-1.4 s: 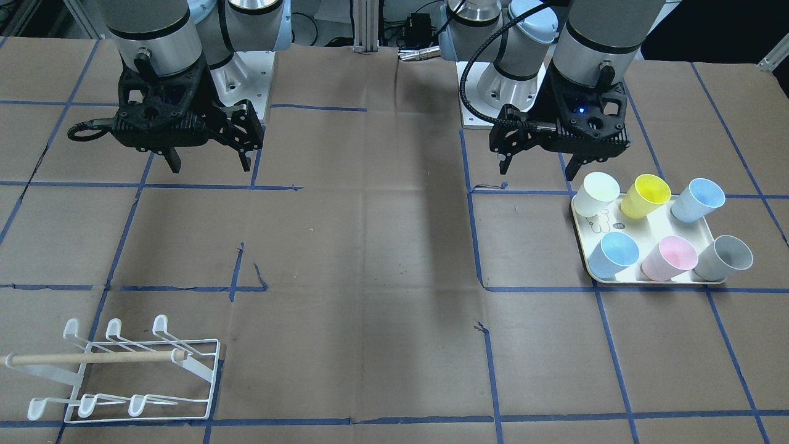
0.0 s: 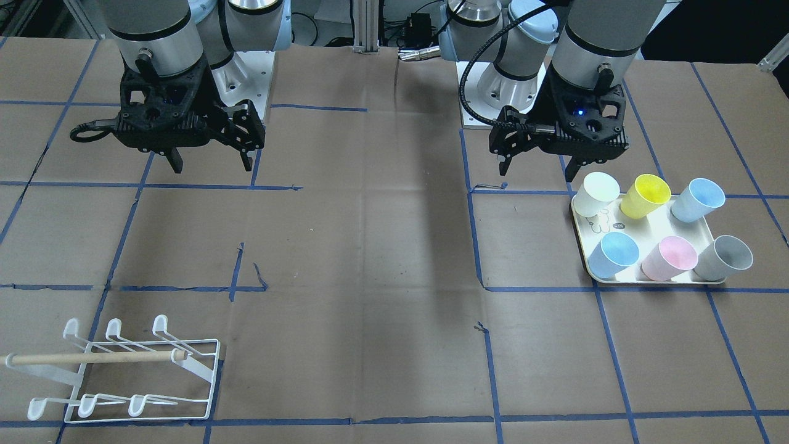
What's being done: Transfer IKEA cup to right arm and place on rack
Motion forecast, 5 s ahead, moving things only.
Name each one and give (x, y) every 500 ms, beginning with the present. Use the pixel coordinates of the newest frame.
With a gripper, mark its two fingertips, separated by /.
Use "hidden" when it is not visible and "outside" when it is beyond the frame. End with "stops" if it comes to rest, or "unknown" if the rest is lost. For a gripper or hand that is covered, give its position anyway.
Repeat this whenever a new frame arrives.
light blue cup: (613, 255) (613, 255) (613, 255) (613, 255) (613, 255) (613, 255) (613, 255) (613, 255) (622, 252) (640, 245) (656, 239)
robot's left gripper: (565, 178)/(506, 172) (590, 181)/(531, 176) (661, 187)/(606, 182) (672, 198)/(621, 194) (652, 224)/(605, 221) (639, 247)/(595, 243) (626, 248)/(584, 244) (623, 249)/(584, 245) (607, 250)/(598, 249) (616, 245)/(615, 244) (649, 223)/(648, 223)
robot's right gripper: (248, 167)/(185, 169) (248, 167)/(185, 169) (248, 166)/(185, 169) (248, 167)/(185, 169) (249, 166)/(185, 169) (249, 167)/(186, 169) (249, 167)/(186, 169) (249, 167)/(187, 169) (250, 170)/(188, 172) (263, 181)/(201, 185) (301, 215)/(251, 215)

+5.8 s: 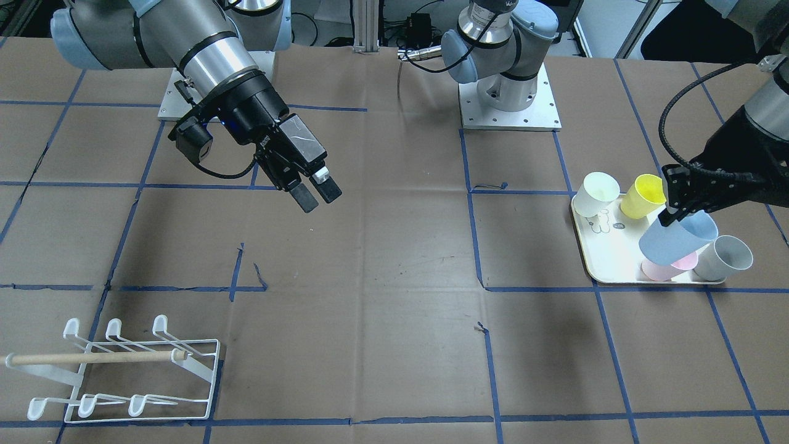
light blue cup: (678, 238) (624, 258) (570, 278) (515, 275) (459, 264) (420, 254) (406, 247) (393, 240) (386, 237) stops
robot's left gripper: (663, 226)/(661, 226) (639, 268)/(638, 267) (567, 261)/(566, 260) (493, 258)/(492, 256) (449, 251)/(448, 250) (415, 220)/(414, 219) (399, 211)/(398, 209) (392, 211)/(392, 209) stops
robot's right gripper: (334, 195)/(316, 206) (326, 178)/(318, 196) (309, 183)/(304, 201) (303, 185)/(299, 203) (303, 187)/(300, 204) (306, 197)/(302, 211) (304, 199)/(300, 212) (309, 204)/(310, 212) (343, 207)/(338, 215) (358, 215)/(350, 222) (373, 232)/(363, 238)

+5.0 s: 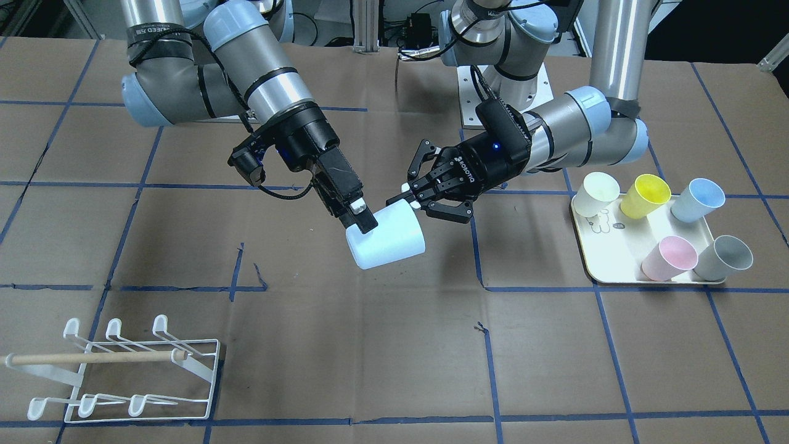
light blue cup: (386, 237) (386, 237) (386, 236) (387, 235) (388, 234) (370, 241) (323, 262) (275, 284) (204, 332) (134, 379) (84, 415)
robot's left gripper: (388, 210)/(387, 209) (388, 210)/(387, 209) (388, 210)/(387, 208) (388, 210)/(387, 207) (394, 218)/(386, 203) (422, 236)/(389, 185) (474, 242)/(435, 189) (528, 276)/(476, 229) (580, 285)/(523, 263) (561, 240)/(502, 234) (574, 169)/(513, 166)
robot's right gripper: (374, 234)/(364, 239) (387, 247)/(375, 251) (390, 250)/(378, 253) (394, 251)/(384, 253) (395, 250)/(384, 252) (395, 249)/(384, 252) (375, 260)/(367, 262) (282, 299)/(269, 305) (206, 335)/(162, 349) (147, 409)/(84, 426) (112, 435)/outside

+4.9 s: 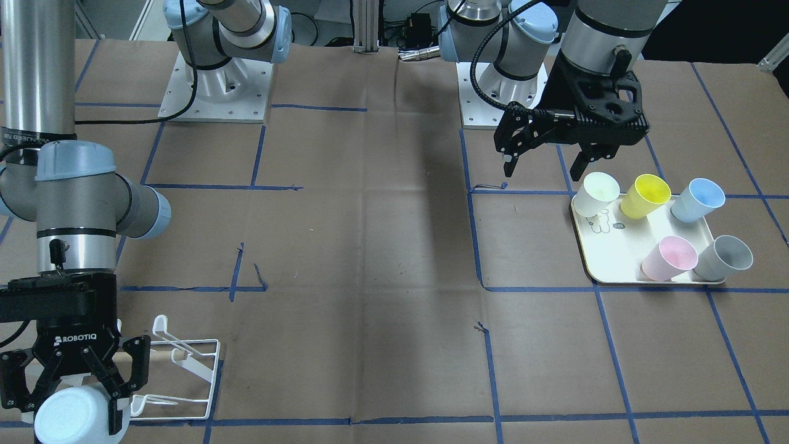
light blue cup: (79, 416) (101, 411) (123, 406) (150, 406) (155, 408) stops
white cup: (595, 195) (595, 195) (595, 195) (595, 195) (595, 195) (595, 195) (595, 195) (595, 196) (595, 197) (597, 197) (622, 193)
robot's left gripper: (570, 180)/(509, 176) (575, 160)/(515, 158) (606, 151)/(547, 150) (655, 143)/(604, 142) (646, 137)/(600, 136) (633, 155)/(591, 154) (616, 179)/(576, 178) (611, 190)/(573, 189) (606, 191)/(576, 190) (589, 190)/(588, 190) (604, 187)/(603, 187)
robot's right gripper: (114, 433)/outside (125, 431)/(66, 440) (150, 422)/(95, 432) (172, 409)/(108, 421) (170, 409)/(95, 424) (186, 384)/(105, 411) (194, 351)/(112, 383) (205, 345)/(130, 376) (225, 329)/(179, 350) (242, 289)/(228, 299) (253, 260)/(242, 271)

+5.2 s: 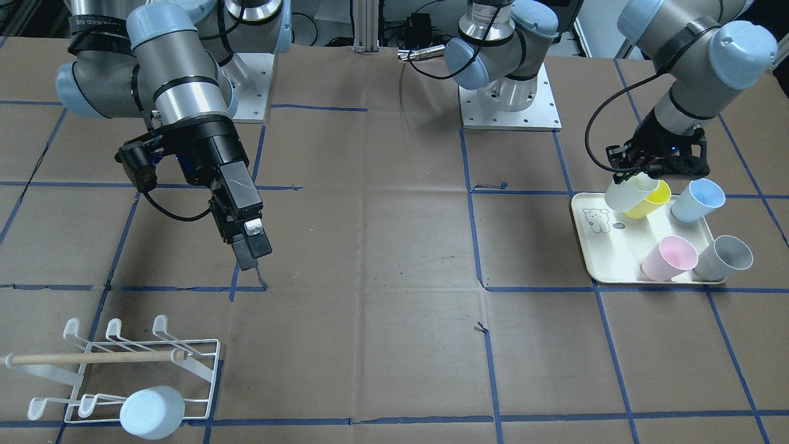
white cup: (631, 191) (693, 176) (705, 224) (678, 270) (630, 301) (550, 293) (481, 286) (430, 274) (408, 255) (397, 248) (390, 247)
robot's left gripper: (619, 180)/(618, 180) (681, 157)/(680, 157) (692, 201)/(691, 200) (680, 260)/(679, 259) (621, 267)/(620, 266) (532, 262)/(531, 260) (474, 263)/(473, 262) (430, 243)/(429, 241) (415, 222)/(414, 221) (390, 221)/(390, 220) (388, 220)/(387, 219)
robot's right gripper: (262, 256)/(252, 268) (273, 253)/(262, 264) (274, 252)/(264, 263) (289, 237)/(279, 249) (295, 234)/(285, 244) (293, 234)/(285, 243) (294, 234)/(286, 243) (295, 236)/(291, 242) (296, 238)/(295, 243) (317, 228)/(316, 235) (331, 224)/(329, 231)

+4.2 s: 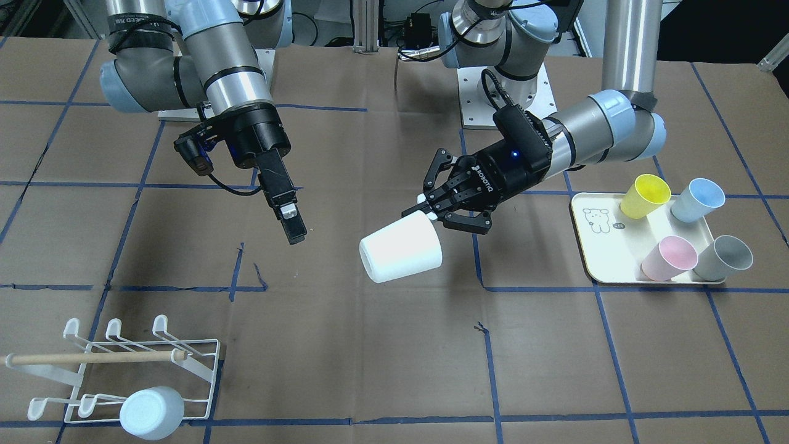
white cup: (401, 248) (394, 247) (388, 247) (385, 247) (385, 247) (385, 247) (385, 246) (386, 245) (386, 244) (386, 244) (364, 261)
robot's left gripper: (404, 221)/(404, 220) (389, 220)/(388, 219) (387, 220)/(387, 219) (388, 220)/(387, 219) (388, 220)/(387, 219) (388, 220)/(387, 218) (388, 220)/(387, 218) (389, 221)/(387, 218) (395, 230)/(384, 210) (436, 249)/(401, 195) (515, 258)/(472, 204)
robot's right gripper: (300, 237)/(299, 242) (324, 226)/(322, 233) (341, 227)/(338, 234) (368, 240)/(361, 245) (374, 255)/(367, 258) (375, 260)/(368, 262) (378, 261)/(371, 263) stops

